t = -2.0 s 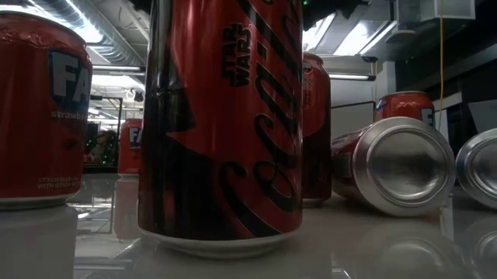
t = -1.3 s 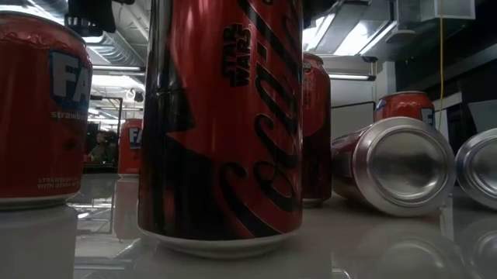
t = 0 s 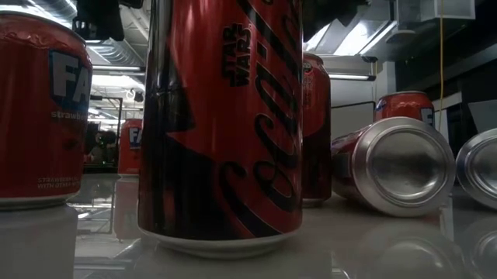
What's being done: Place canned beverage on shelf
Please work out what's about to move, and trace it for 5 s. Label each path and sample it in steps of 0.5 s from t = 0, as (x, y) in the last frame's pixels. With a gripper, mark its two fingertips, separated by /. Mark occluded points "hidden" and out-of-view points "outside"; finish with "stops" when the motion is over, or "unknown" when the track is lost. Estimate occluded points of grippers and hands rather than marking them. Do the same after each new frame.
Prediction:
right gripper: (84, 39)/(119, 39) (84, 38)/(120, 38) (85, 38)/(122, 38) (86, 39)/(122, 39) (89, 41)/(119, 44) (103, 51)/(126, 49) (126, 68)/(141, 58) (135, 88)/(160, 82) (136, 109)/(173, 104) (137, 112)/(174, 107) (139, 112)/(175, 108)

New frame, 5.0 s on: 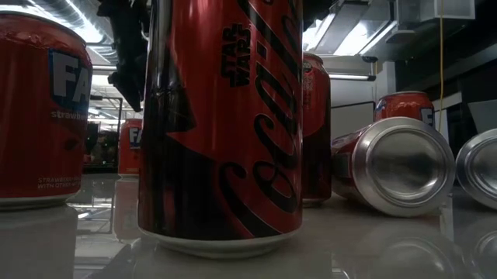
red Fanta strawberry can: (135, 148) (135, 148) (135, 148) (135, 148) (135, 148) (139, 136) (156, 106) hidden hidden hidden hidden
right gripper: (139, 112)/(175, 109) (135, 116)/(172, 114) (131, 125)/(167, 123) (127, 133)/(162, 132) (126, 135)/(155, 133) (124, 122)/(157, 121) (152, 82)/(185, 78) (198, 66)/(226, 62) (245, 74)/(266, 70) (265, 87)/(280, 84) (266, 93)/(282, 91)

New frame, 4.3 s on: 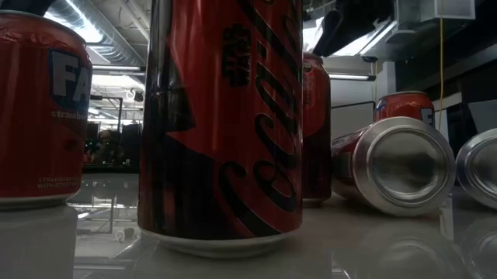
right gripper: (264, 85)/(280, 81) (265, 91)/(281, 88) (267, 96)/(282, 95) (268, 101)/(283, 101) stops

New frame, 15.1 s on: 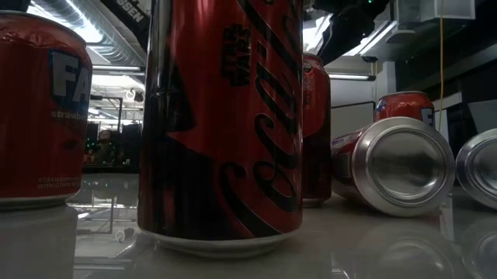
red Fanta strawberry can: hidden hidden hidden (154, 153) (116, 136) (122, 125) (123, 120) hidden hidden hidden hidden
left gripper: outside outside outside (154, 139)/(143, 141) (116, 125)/(107, 129) (131, 113)/(109, 121) (123, 113)/(97, 119) (91, 124)/(68, 127) (70, 131)/(49, 133) (62, 134)/(42, 137) (59, 136)/(39, 138)

